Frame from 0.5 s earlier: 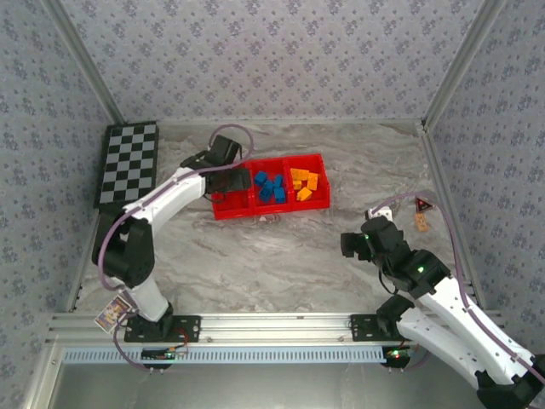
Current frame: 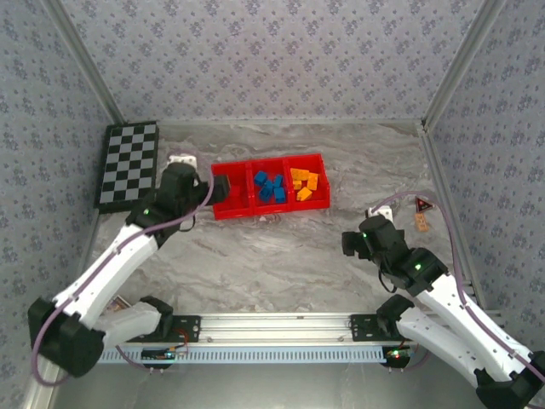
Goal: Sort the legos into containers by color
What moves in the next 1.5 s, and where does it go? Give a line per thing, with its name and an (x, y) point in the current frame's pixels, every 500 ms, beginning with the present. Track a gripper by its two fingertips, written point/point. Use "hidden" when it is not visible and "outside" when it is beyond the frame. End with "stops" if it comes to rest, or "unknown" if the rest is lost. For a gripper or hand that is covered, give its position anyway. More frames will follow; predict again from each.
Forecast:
robot's left gripper: (189, 184)/(221, 179) (170, 207)/(202, 208) (166, 205)/(199, 206) (143, 208)/(174, 203)
robot's right gripper: (350, 235)/(384, 235) (366, 209)/(400, 212) (371, 206)/(401, 211) (370, 194)/(400, 198)

